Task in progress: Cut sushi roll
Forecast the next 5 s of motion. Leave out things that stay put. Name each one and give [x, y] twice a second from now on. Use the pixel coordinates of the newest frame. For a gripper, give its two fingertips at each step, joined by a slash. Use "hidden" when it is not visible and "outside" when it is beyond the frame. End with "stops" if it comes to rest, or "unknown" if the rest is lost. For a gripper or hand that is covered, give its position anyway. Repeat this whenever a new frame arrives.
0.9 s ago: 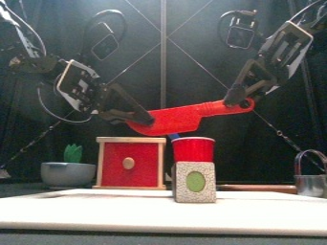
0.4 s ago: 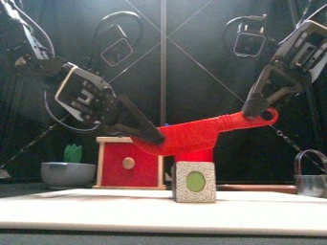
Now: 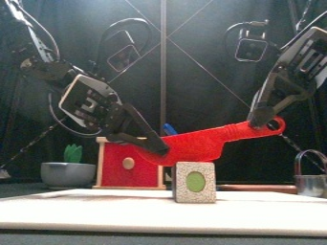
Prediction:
red plastic knife: [205, 143] [203, 143] [201, 146] [196, 169] [195, 161] [197, 150] [199, 160] [200, 176] [197, 171] [198, 146] [201, 145]
left gripper: [168, 151]/[166, 149] [168, 153]/[165, 151] [167, 158]/[164, 156] [163, 174]/[161, 171] [160, 163]/[159, 161] [161, 156]/[159, 154] [161, 167]/[159, 164] [160, 182]/[158, 179] [160, 178]/[158, 175] [160, 149]/[158, 147] [161, 152]/[159, 150]
right gripper: [254, 127]/[250, 124] [250, 124]/[247, 122] [248, 128]/[245, 125] [242, 160]/[239, 157] [240, 154]/[237, 151] [247, 137]/[244, 134] [252, 149]/[248, 146] [255, 168]/[250, 165] [250, 160]/[246, 157] [251, 137]/[247, 134] [257, 132]/[252, 129]

